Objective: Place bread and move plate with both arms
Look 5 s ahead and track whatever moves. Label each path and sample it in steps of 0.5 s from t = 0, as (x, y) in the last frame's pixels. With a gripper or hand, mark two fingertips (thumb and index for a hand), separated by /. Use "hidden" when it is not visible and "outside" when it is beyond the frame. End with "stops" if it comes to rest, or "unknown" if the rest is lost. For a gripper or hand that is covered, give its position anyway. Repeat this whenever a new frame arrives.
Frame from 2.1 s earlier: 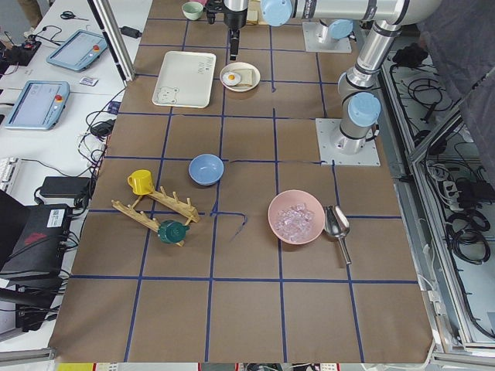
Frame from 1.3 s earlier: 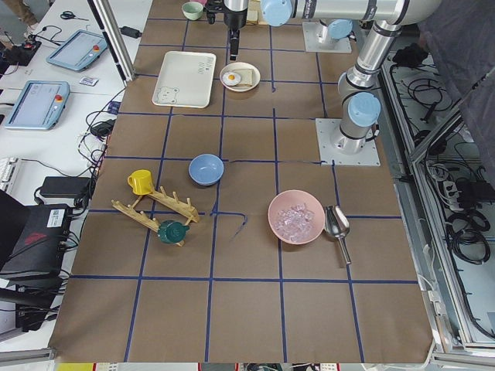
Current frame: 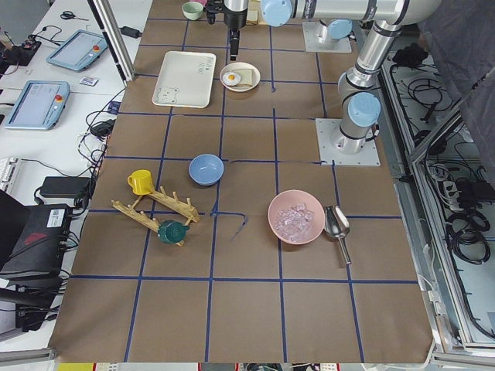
robot's right gripper: outside outside outside outside (238, 4)/outside (246, 23)/(249, 9) (250, 24)/(252, 11) (252, 23)/(253, 14) (253, 21)/(254, 16) (253, 19)/(253, 18) (252, 13)/(252, 12)

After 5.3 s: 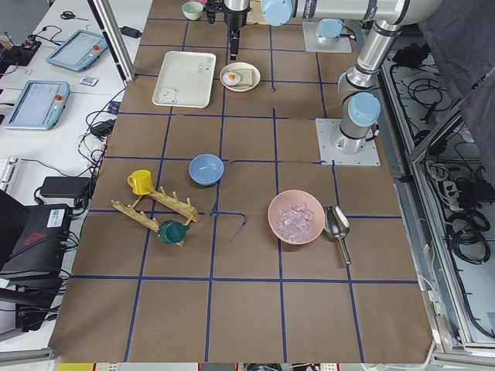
bread slice with brown crust: hidden hidden (227, 54) (230, 57) (232, 61) (235, 66) (235, 68) (235, 71) stops
human hand: outside outside outside outside outside outside outside outside outside (476, 126)/(482, 131) (475, 136)/(480, 143)
robot's right gripper: (247, 8)/(247, 7) (235, 16)/(235, 15) (237, 46)/(237, 45) (240, 64)/(240, 63) (241, 66)/(241, 65) (245, 66)/(245, 65) (247, 69)/(247, 68) (246, 72)/(248, 68) (241, 72)/(246, 64) (226, 59)/(235, 48) (220, 18)/(224, 7)

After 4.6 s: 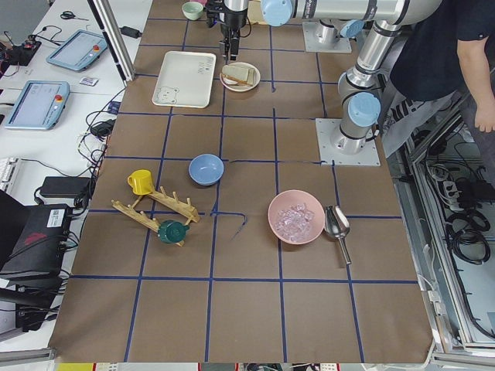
bread slice with brown crust: (235, 73) (235, 73) (235, 73) (235, 73) hidden hidden hidden hidden (207, 63) (196, 64) (185, 68)
round cream plate: (240, 77) (240, 77) (240, 77) (240, 77) (240, 77) (240, 77) (240, 77) (235, 75) (218, 68) (201, 67) (191, 71)
human hand: (476, 126)/(482, 131) (474, 139)/(479, 147) (473, 151)/(476, 162) (472, 162)/(473, 174) outside outside outside outside outside outside outside
robot's left gripper: (233, 60)/(232, 44) (234, 63)/(233, 47) (241, 83)/(239, 68) (246, 94)/(242, 79) (245, 97)/(242, 83) (243, 98)/(241, 88) (242, 93)/(242, 92) (239, 90)/(239, 89) (225, 83)/(225, 82) (203, 82)/(202, 81) (192, 87)/(192, 86)
robot's right gripper: (223, 52)/(231, 41) (222, 10)/outside outside stops

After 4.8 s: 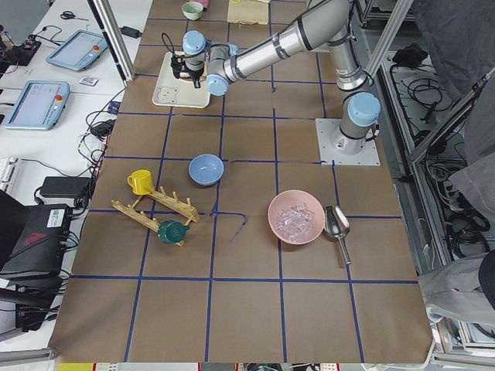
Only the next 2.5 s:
robot's left gripper: (195, 84)/(195, 83) (192, 89)/(192, 89) (193, 91)/(192, 85) (200, 81)/(196, 64) (221, 64)/(217, 46) (239, 56)/(235, 40)

